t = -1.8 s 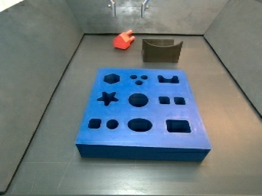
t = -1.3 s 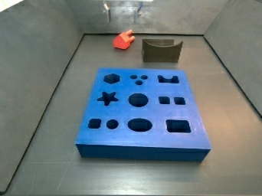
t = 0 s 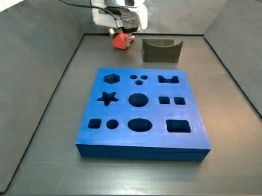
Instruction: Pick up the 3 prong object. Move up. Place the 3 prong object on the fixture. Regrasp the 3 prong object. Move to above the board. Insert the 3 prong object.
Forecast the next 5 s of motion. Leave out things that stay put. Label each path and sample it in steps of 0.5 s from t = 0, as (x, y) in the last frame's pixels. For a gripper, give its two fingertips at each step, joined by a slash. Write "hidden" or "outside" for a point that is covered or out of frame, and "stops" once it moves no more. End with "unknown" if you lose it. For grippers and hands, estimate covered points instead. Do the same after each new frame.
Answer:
red three-prong object: (123, 40) (122, 41) (123, 41) (123, 30) (123, 19) (124, 7) (126, 2) (133, 1) (143, 1) (150, 2) (157, 2)
gripper: (126, 46)/(118, 44) (126, 47)/(117, 45) (126, 46)/(118, 45) (127, 38)/(118, 37) (127, 27)/(118, 26) (127, 11)/(118, 10) outside outside outside/(138, 1) (160, 2)/(147, 3) (170, 5)/(157, 6)

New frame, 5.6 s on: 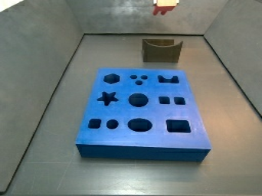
red three-prong object: (165, 3) (164, 9) (163, 34) (163, 36) (163, 39) stops
gripper: (173, 5)/(160, 6) (172, 13)/(159, 13) (170, 36)/(158, 35) (170, 43)/(159, 43) (178, 42)/(153, 41) (182, 23)/(155, 22) (187, 6)/(157, 4) (188, 2)/outside (187, 2)/outside (186, 1)/outside outside

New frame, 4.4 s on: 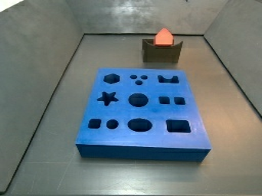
red three-prong object: (163, 41) (163, 41) (163, 41) (163, 41) (163, 41) (163, 41) (163, 41) (163, 41) (167, 28) hidden hidden
gripper: (186, 2)/outside outside outside outside (177, 10)/(150, 8) (174, 27)/(149, 27) (172, 40)/(149, 40) (173, 44)/(149, 44) (171, 35)/(160, 36) (179, 14)/(166, 15) outside

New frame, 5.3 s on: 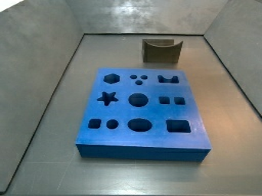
red three-prong object: hidden hidden hidden hidden hidden hidden hidden hidden (124, 7) (124, 25) (127, 43)
gripper: outside outside outside outside outside outside outside outside outside (135, 24)/(119, 20) (136, 48)/(124, 42)

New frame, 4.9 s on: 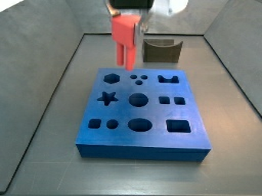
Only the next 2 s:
red three-prong object: (126, 40) (132, 56) (132, 59) (132, 62) (133, 65)
gripper: (135, 44)/(122, 38) (139, 58)/(130, 51) (145, 60)/(136, 53) (145, 61)/(135, 54) (139, 71)/(130, 64)

